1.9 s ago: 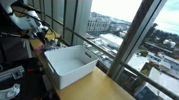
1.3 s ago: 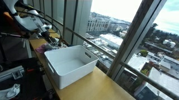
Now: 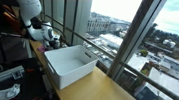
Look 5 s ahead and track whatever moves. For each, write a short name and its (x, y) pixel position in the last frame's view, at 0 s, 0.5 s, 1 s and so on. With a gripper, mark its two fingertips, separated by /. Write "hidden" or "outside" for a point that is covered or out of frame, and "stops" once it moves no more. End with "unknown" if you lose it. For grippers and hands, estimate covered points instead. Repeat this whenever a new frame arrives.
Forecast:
purple checkered cloth: hidden hidden hidden (46, 53) (46, 53) (47, 53) (50, 52) (51, 50) (51, 48) (51, 47) (50, 44)
light grey garment: (54, 46) (53, 46) (53, 47) (52, 47) (52, 48) (54, 46) (56, 43) (58, 41) (59, 39) (60, 37) (59, 34)
pink garment: (44, 49) (43, 50) (42, 52) (40, 54) (40, 56) (40, 55) stops
brown plush toy: (61, 43) (61, 43) (60, 44) (59, 45) (59, 45) (61, 45) (65, 43) (66, 41) (67, 40) (68, 40) (68, 37)
gripper: (57, 52)/(55, 51) (57, 52)/(56, 52) (56, 55)/(55, 55) (54, 58)/(53, 57) (53, 58)/(52, 58) (54, 55)/(53, 55) (57, 50)/(56, 49) (58, 48)/(57, 48) (58, 46)/(57, 46) (57, 41)/(57, 41) (57, 38)/(56, 38)

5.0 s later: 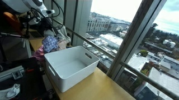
purple checkered cloth: (50, 44) (51, 41) (53, 26) (51, 8) (48, 4) (58, 12) (63, 26) (64, 41) (56, 72) (55, 70) (55, 70)
light grey garment: (59, 34) (62, 31) (67, 18) hidden hidden (79, 3) (75, 13) (77, 28) (74, 62) (79, 65) (79, 65)
peach garment: (61, 47) (61, 46) (62, 41) (62, 31) (64, 26) (68, 36) (69, 49) (72, 59) hidden hidden hidden
navy garment: (68, 48) (68, 48) (69, 46) (70, 48) (69, 60) (69, 65) (70, 67) (71, 68) (66, 53) stops
pink garment: (41, 54) (41, 54) (41, 53) (42, 53) (42, 53) (44, 52) (44, 52) stops
brown plush toy: (68, 37) (70, 36) (78, 26) (83, 7) (82, 2) (85, 11) (86, 25) (87, 39) hidden (81, 54) (81, 54)
gripper: (57, 38)/(56, 38) (58, 35)/(57, 35) (64, 19)/(63, 19) outside outside outside (72, 18)/(71, 19) (74, 32)/(73, 33) (75, 35)/(73, 36) (74, 34)/(71, 36) (64, 37)/(60, 37)

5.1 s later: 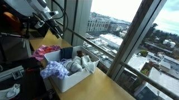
navy garment: (67, 53) (67, 53) (67, 53) (67, 53) (67, 53) (67, 52) (71, 47) (77, 40) (78, 46) (78, 54) (75, 58)
pink garment: (45, 52) (45, 52) (45, 53) (46, 53) (49, 53) (62, 49) (71, 42) (76, 33) (76, 41) (75, 51) (74, 54)
gripper: (64, 38)/(59, 38) (59, 46)/(55, 44) (57, 55)/(53, 52) (60, 57)/(56, 55) (61, 57)/(59, 56) (66, 53)/(66, 53) (73, 41)/(73, 41) (82, 29)/(82, 29) (87, 33)/(87, 33) (79, 51)/(79, 51) (77, 57)/(75, 56)

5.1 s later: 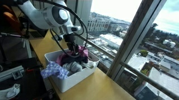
purple checkered cloth: (55, 70) (55, 70) (55, 70) (55, 71) (55, 72) (57, 71) (59, 69) (62, 66) (63, 62) (62, 63) (62, 64)
navy garment: (74, 59) (74, 59) (74, 59) (74, 59) (74, 59) (75, 59) (75, 59) (76, 58) (78, 57) (77, 58) (77, 59)
pink garment: (74, 54) (74, 54) (73, 54) (73, 54) (73, 54) (74, 54) (75, 53) (76, 53) stops
gripper: (77, 57)/(75, 55) (76, 48)/(71, 47) (69, 50)/(64, 50) (59, 63)/(54, 60) (53, 70)/(48, 66) (52, 74)/(49, 71) (51, 73)/(51, 72) (58, 60)/(58, 60) (62, 51)/(62, 51) (63, 55)/(63, 55) (63, 61)/(62, 61)

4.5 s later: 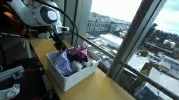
navy garment: (77, 58) (77, 59) (77, 59) (76, 60) (76, 60) (76, 60) (75, 60) (74, 61) stops
pink garment: (77, 52) (77, 53) (77, 53) (76, 54) (76, 54) (76, 55) (75, 57) (73, 58) (73, 58) (73, 57) (73, 56)
gripper: (63, 55)/(63, 55) (63, 62)/(62, 62) (66, 60)/(62, 58) (73, 40)/(66, 40) (75, 41)/(72, 41) (78, 45)/(78, 45) (81, 56)/(81, 56) (76, 65)/(76, 65) (77, 65)/(76, 65) (78, 60)/(74, 57) (81, 47)/(74, 45)

